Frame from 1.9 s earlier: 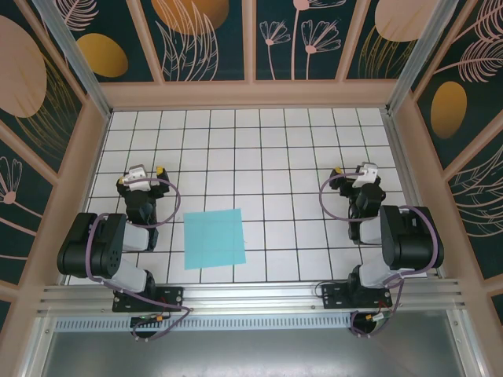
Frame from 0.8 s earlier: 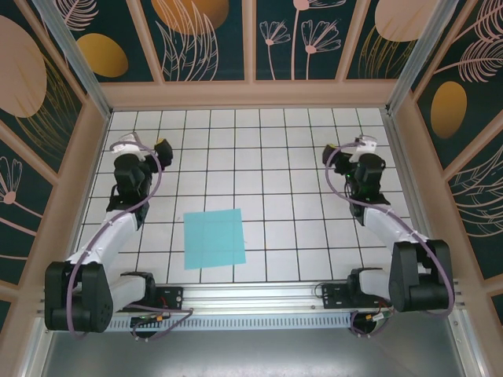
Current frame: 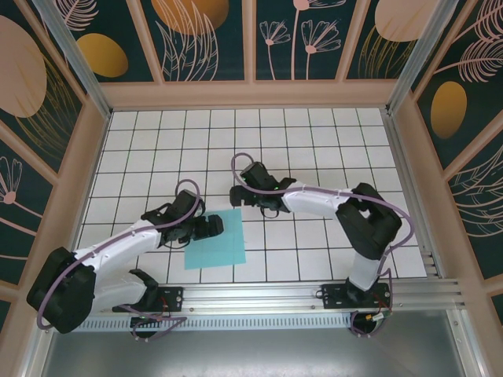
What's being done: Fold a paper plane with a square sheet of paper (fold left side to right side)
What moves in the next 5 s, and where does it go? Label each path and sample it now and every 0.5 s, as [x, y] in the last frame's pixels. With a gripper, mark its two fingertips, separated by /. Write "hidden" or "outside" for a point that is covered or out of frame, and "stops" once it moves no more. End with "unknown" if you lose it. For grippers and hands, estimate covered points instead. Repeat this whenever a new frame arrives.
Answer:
light blue paper sheet: [215, 239] [215, 239] [215, 239] [222, 238] [228, 236] [257, 203] [278, 173] [274, 167] [271, 169] [271, 180] [260, 196]
robot's left gripper: [197, 233]/[219, 228] [198, 243]/[221, 238] [198, 243]/[221, 238] [199, 243]/[222, 238] [201, 225]/[225, 219] [214, 175]/[235, 175] [230, 156]/[248, 162] [238, 155]/[248, 169] [247, 166]/[248, 168] [247, 184]/[247, 184] [240, 197]/[240, 197]
robot's right gripper: [237, 196]/[262, 195] [222, 210]/[246, 206] [220, 219]/[239, 215] [219, 222]/[230, 220] [235, 220]/[240, 219] [270, 179]/[273, 179] [277, 161]/[278, 159] [284, 157]/[284, 153] [284, 156]/[284, 152] [298, 150]/[310, 149] [297, 173]/[311, 177]

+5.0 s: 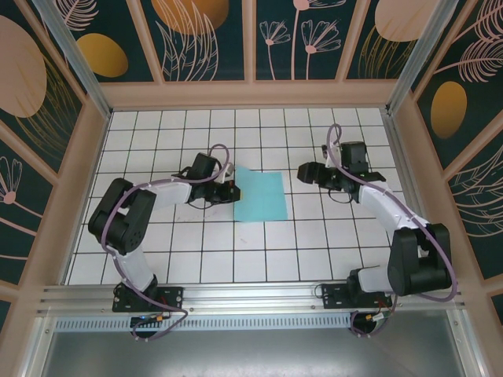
light blue paper sheet: [260, 196] [259, 190] [259, 190] [259, 190] [262, 190] [266, 190] [269, 190] stops
robot's left gripper: [241, 197]/[241, 197] [240, 192]/[240, 192] [239, 194]/[240, 194] [240, 192]/[240, 191] [239, 191]/[248, 189] [251, 185]/[261, 182] [258, 189]/[267, 186] [258, 189]/[267, 186] [259, 188]/[268, 186] [244, 182]/[257, 179] [251, 189]/[262, 187]
robot's right gripper: [298, 173]/[312, 176] [281, 183]/[292, 188] [269, 179]/[280, 184] [269, 184]/[281, 188] [269, 184]/[281, 188] [269, 184]/[281, 188] [276, 177]/[286, 183] [266, 173]/[274, 179] [264, 179]/[266, 181] [273, 180]/[273, 180] [276, 179]/[278, 181]

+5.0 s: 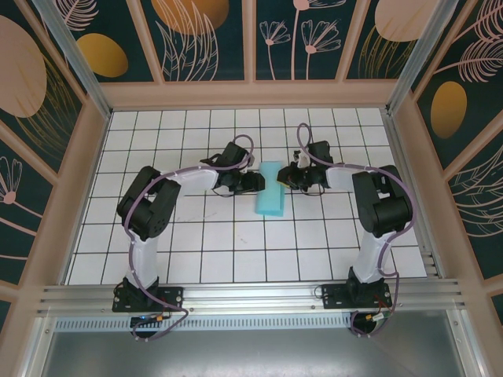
robot's right gripper: [276, 179]/[278, 181] [297, 176]/[304, 182] [303, 182]/[311, 188] [303, 182]/[311, 188] [303, 182]/[311, 188] [301, 183]/[309, 188] [300, 183]/[308, 189] [299, 183]/[308, 189] [298, 184]/[307, 189] stops

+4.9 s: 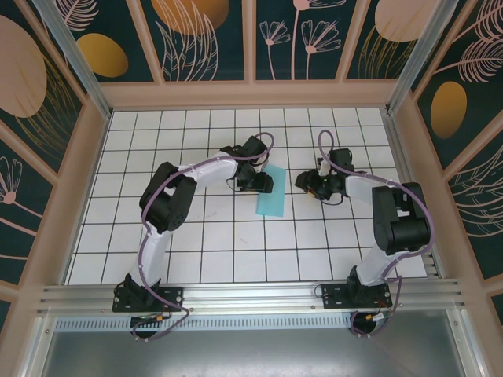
robot's left gripper: [256, 190]/[268, 191] [256, 190]/[268, 191] [256, 190]/[268, 191] [255, 190]/[269, 191] [263, 175]/[274, 175] [267, 186]/[275, 185] [261, 190]/[268, 190] [248, 189]/[256, 189] [263, 195]/[271, 195] [262, 202]/[269, 202] [257, 214]/[264, 214]
robot's right gripper: [296, 184]/[305, 190] [285, 187]/[289, 189] [278, 188]/[281, 190] stops

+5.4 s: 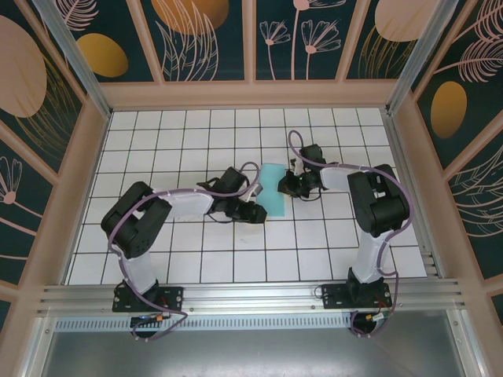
robot's left gripper: [258, 220]/[265, 220] [265, 194]/[272, 194] [262, 201]/[270, 200] [263, 201]/[270, 201] [263, 201]/[270, 201] [262, 201]/[270, 201] [262, 201]/[269, 201] [263, 201]/[270, 201] [263, 201]/[270, 201] [263, 197]/[271, 197] [261, 187]/[269, 186]
robot's right gripper: [279, 191]/[281, 192] [279, 191]/[281, 192] [278, 190]/[280, 191] [270, 177]/[271, 178] [261, 181]/[262, 182] [261, 178]/[262, 178] [265, 164]/[266, 165] [277, 161]/[281, 162] [277, 206]/[278, 206] [279, 210]/[280, 210] [279, 210]/[280, 210]

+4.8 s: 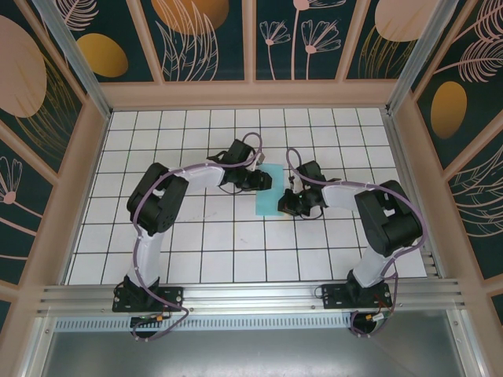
robot's left gripper: [262, 187]/[270, 186] [261, 185]/[270, 183] [262, 171]/[271, 170] [264, 166]/[273, 164] [264, 160]/[273, 158] [241, 164]/[250, 162] [246, 190]/[256, 188] [247, 190]/[257, 188] [246, 188]/[257, 186] [245, 187]/[255, 187] [257, 197]/[270, 204]
robot's right gripper: [279, 210]/[280, 210] [280, 209]/[281, 209] [280, 208]/[281, 209] [280, 208]/[281, 208] [280, 208]/[281, 208] [279, 208]/[280, 208] [282, 195]/[288, 197] [282, 195]/[289, 199] [279, 198]/[286, 203] [277, 196]/[283, 200] [275, 186]/[280, 189]

